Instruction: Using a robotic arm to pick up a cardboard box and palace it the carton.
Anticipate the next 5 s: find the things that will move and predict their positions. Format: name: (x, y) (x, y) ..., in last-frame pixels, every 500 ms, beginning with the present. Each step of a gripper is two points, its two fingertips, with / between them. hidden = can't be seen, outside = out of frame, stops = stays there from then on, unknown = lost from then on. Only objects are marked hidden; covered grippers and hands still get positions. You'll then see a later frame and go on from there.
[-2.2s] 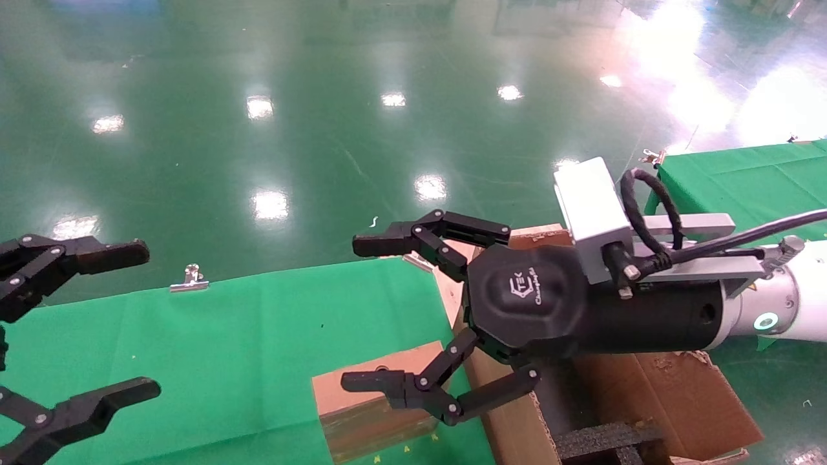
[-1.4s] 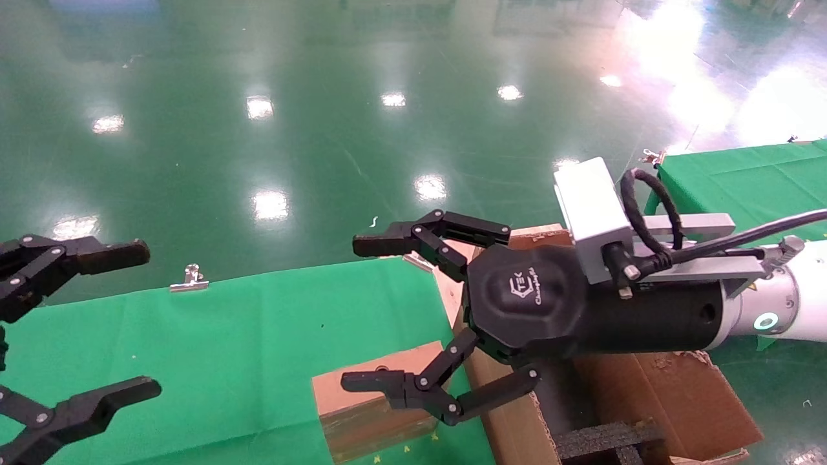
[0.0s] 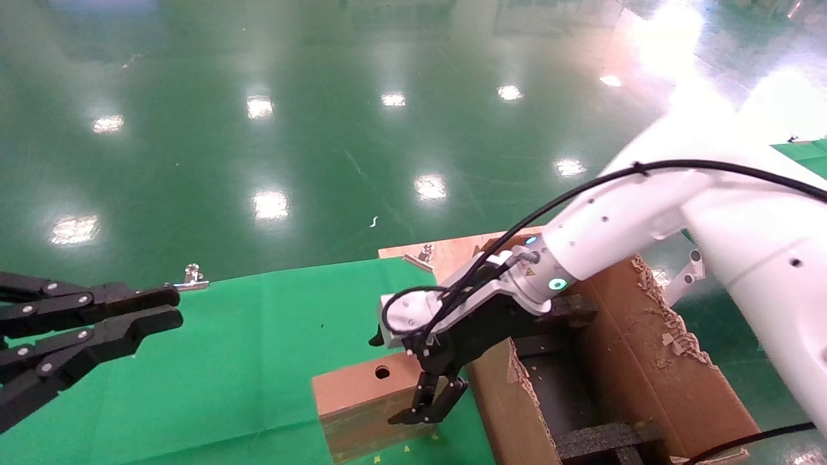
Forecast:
small brown cardboard box: (381, 402) (381, 402) (381, 402) (382, 404) (386, 405) (404, 313) (445, 224) (561, 246) (648, 313) (644, 327) (639, 342)
robot's left gripper: (113, 326)/(110, 302) (113, 317)/(112, 309) (113, 326)/(110, 301) (106, 354)/(97, 280) (91, 379)/(80, 267) (86, 386)/(74, 263) stops
robot's right gripper: (391, 409)/(376, 347) (404, 409)/(382, 352) (401, 408)/(381, 354) (394, 402)/(381, 365) (386, 380)/(380, 363) (394, 268)/(391, 255) (443, 202)/(441, 189) (580, 218)/(580, 206) (648, 281)/(648, 270) (643, 289)/(644, 278) (642, 309)/(647, 301)

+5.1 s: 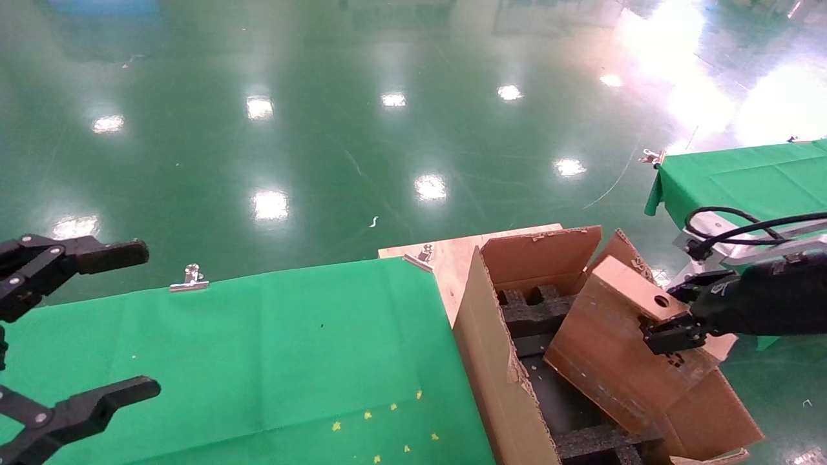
small brown cardboard box: (638, 345) (671, 324) (660, 322) (645, 329) (632, 340) (627, 351) (623, 360) (618, 367) (614, 370) stops
robot's right gripper: (645, 310)/(650, 303) (670, 297)/(679, 294) (666, 291)/(675, 289) (645, 303)/(654, 300) (632, 317)/(641, 314) (626, 328)/(634, 326) (617, 346)/(625, 344) (609, 356)/(617, 353) (603, 362)/(611, 359) (601, 359)/(612, 354) (597, 344)/(622, 334)

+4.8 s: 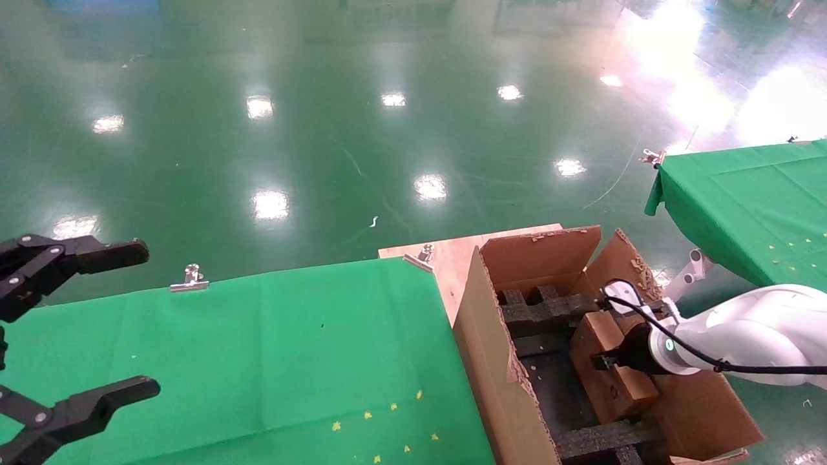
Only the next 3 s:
small brown cardboard box: (614, 371) (607, 376) (600, 380) stops
robot's right gripper: (599, 353)/(618, 346) (587, 308)/(620, 294) (548, 208)/(588, 181) (531, 162)/(573, 133) (487, 200)/(524, 168) (425, 250)/(454, 210) (371, 296)/(393, 239)

